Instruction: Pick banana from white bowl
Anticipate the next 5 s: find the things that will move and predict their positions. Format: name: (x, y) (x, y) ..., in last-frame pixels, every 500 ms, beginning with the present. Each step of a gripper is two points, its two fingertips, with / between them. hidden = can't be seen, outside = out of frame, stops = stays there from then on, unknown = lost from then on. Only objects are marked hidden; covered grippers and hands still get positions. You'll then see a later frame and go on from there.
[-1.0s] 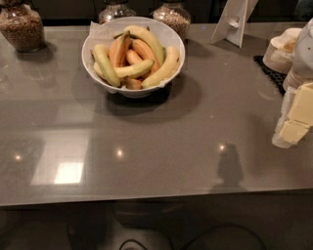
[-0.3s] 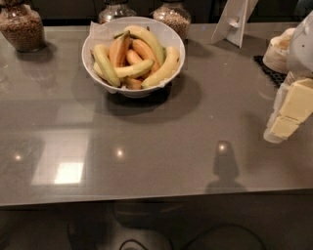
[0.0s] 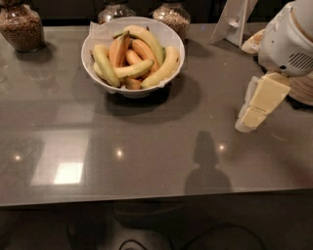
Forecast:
robot gripper: (248, 128)/(241, 128) (204, 109)/(199, 109) (165, 91)/(163, 89) (135, 77)/(135, 75) (125, 73)/(126, 71) (112, 70)/(116, 69) (88, 62)/(95, 61) (87, 61)/(99, 58) (87, 59)/(102, 56) (89, 63)/(105, 58) (93, 64)/(109, 59)

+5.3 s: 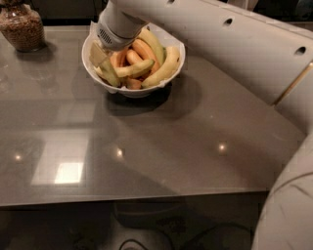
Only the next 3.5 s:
yellow-green banana: (106, 65) (106, 65) (106, 65) (106, 66) (108, 61) (108, 52) (110, 42) (115, 37)
robot gripper: (95, 65)/(112, 60) (94, 68)/(113, 62) (94, 70)/(113, 64) (97, 70)/(111, 64) (100, 65)/(111, 59) (100, 58)/(111, 51) (101, 48)/(111, 41) (106, 44)/(115, 36)

